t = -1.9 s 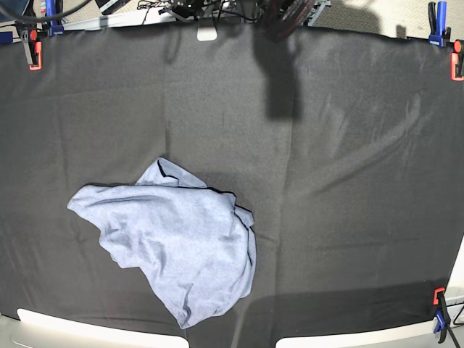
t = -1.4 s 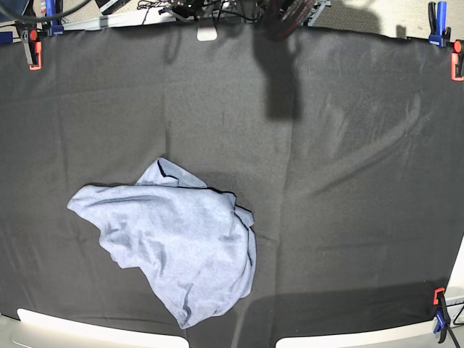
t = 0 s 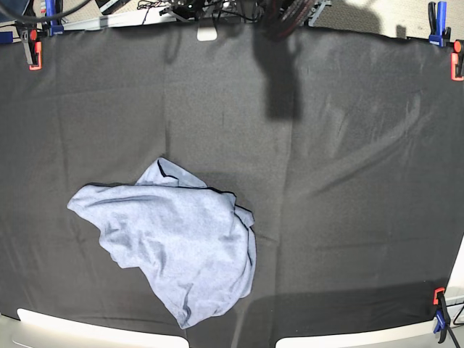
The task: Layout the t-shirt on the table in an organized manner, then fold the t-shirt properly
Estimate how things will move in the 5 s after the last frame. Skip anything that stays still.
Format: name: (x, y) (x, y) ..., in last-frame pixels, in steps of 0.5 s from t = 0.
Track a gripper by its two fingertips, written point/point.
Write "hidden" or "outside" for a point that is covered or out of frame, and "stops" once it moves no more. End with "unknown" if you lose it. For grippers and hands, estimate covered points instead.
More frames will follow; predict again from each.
robot's left gripper: (292, 17)/(280, 17) (295, 16)/(283, 16) (302, 2)/(289, 1) outside outside outside (351, 20)/(336, 15) (355, 54)/(339, 48) (361, 89)/(345, 82) (362, 120)/(346, 114) (350, 151)/(332, 146)
robot's right gripper: (224, 10)/(208, 15) outside/(200, 4) outside outside outside outside outside (173, 44)/(150, 54) (157, 79)/(134, 89) (153, 123)/(129, 133) (142, 184)/(117, 192)

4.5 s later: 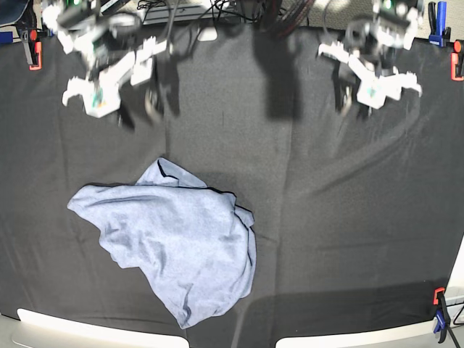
robot's left gripper: (362, 120)/(346, 114) (350, 151)/(332, 146) (344, 161)/(326, 156) (347, 177)/(329, 171) stops
robot's right gripper: (153, 123)/(129, 133) (142, 184)/(117, 192) (105, 234)/(85, 233) (94, 236)/(77, 233) (48, 203)/(32, 198) (53, 196)/(39, 190) (63, 195)/(52, 192) (52, 204)/(41, 201) (60, 207)/(47, 202) (77, 204)/(65, 197) (80, 206)/(76, 205)

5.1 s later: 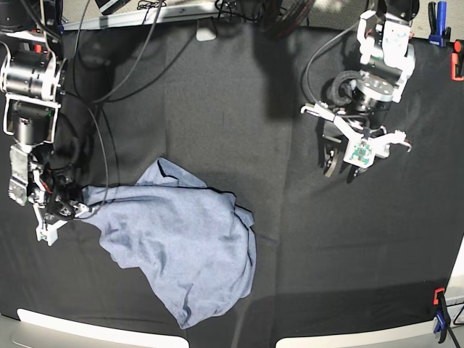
light blue t-shirt: (181, 236) (184, 237) (193, 238) (209, 229) (225, 221) (235, 216) stops
robot's left gripper: (348, 177)/(330, 171) (348, 177)/(330, 171) (348, 175)/(331, 169) (348, 174)/(331, 168) (349, 173)/(331, 167) (349, 173)/(331, 167) (348, 163)/(332, 158) (384, 154)/(369, 154) (362, 150)/(349, 151) (348, 149)/(347, 149) (348, 148)/(347, 148)
robot's right gripper: (81, 208)/(80, 207) (94, 245)/(93, 245) (169, 262)/(168, 263) (308, 245)/(307, 245) (375, 239)/(374, 240) (388, 245)/(364, 275) (235, 291)/(208, 301) (156, 247)/(131, 253) (152, 248)/(127, 253) (140, 244)/(116, 248) (115, 249)/(93, 246)

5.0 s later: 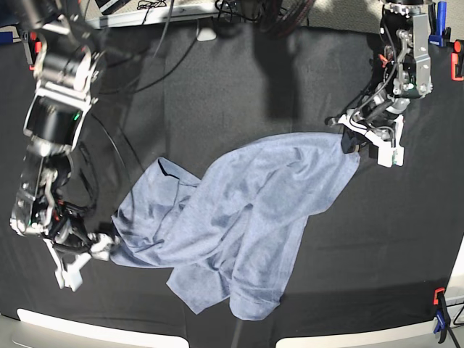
light blue t-shirt: (235, 216) (235, 216) (235, 216) (234, 215) (229, 209) (229, 188) (230, 176) (230, 172) stops
robot's left gripper: (348, 148)/(347, 148) (348, 148)/(347, 148) (348, 148)/(347, 148) (349, 151)/(349, 151) (377, 156)/(376, 156) (400, 127)/(399, 128) (415, 111)/(413, 111) (439, 134)/(422, 135) (384, 214)/(364, 210) (368, 227)/(349, 225) (367, 224)/(348, 221)
robot's right gripper: (115, 249)/(93, 246) (119, 241)/(99, 234) (121, 240)/(108, 234) (120, 235)/(119, 235) (58, 204)/(58, 204) (9, 151)/(9, 151) outside (14, 164)/(2, 161) (58, 208)/(46, 207) (119, 281)/(106, 279) (150, 260)/(135, 258)

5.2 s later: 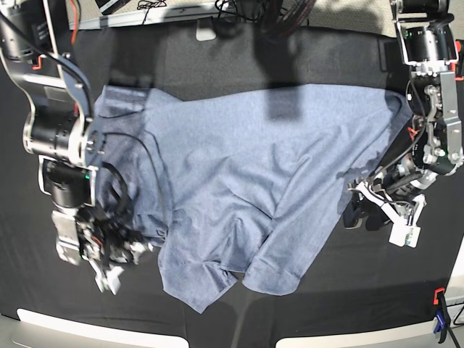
light blue t-shirt: (230, 172) (230, 172) (235, 170) (238, 169) (239, 169) (239, 169) (238, 170) (232, 178) (228, 186) stops
robot's right gripper: (139, 246)/(125, 244) (140, 230)/(139, 230) (179, 212)/(177, 212) (197, 158)/(196, 159) (189, 207)/(171, 213) (188, 207)/(172, 207) (187, 237)/(186, 237) (122, 294)/(121, 294) (114, 324)/(114, 325) (123, 322)/(102, 326) (147, 283)/(130, 288)

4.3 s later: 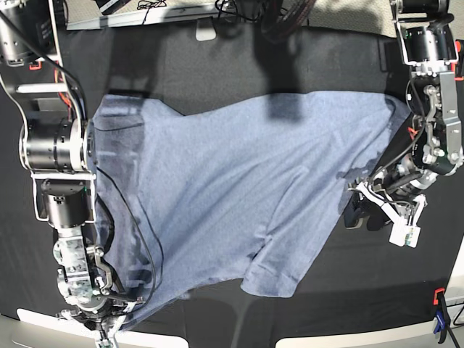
light blue t-shirt: (227, 188) (226, 188) (226, 188) (225, 189) (225, 189) (229, 190) (239, 195) (251, 198) (261, 199) stops
robot's left gripper: (368, 224)/(349, 221) (369, 229)/(351, 226) (365, 250)/(348, 250) (338, 263)/(321, 260) (329, 263)/(311, 262) (318, 243)/(301, 241) (345, 248)/(344, 248) (416, 250)/(415, 250) (429, 250)/(417, 253) (456, 215)/(445, 217) (462, 156)/(450, 158)
robot's right gripper: (112, 325)/(103, 326) (126, 308)/(108, 310) (166, 244)/(148, 252) (180, 179)/(162, 188) (188, 168)/(167, 177) (188, 174)/(165, 184) (188, 174)/(165, 183) (187, 174)/(165, 184) (192, 174)/(169, 184) stops

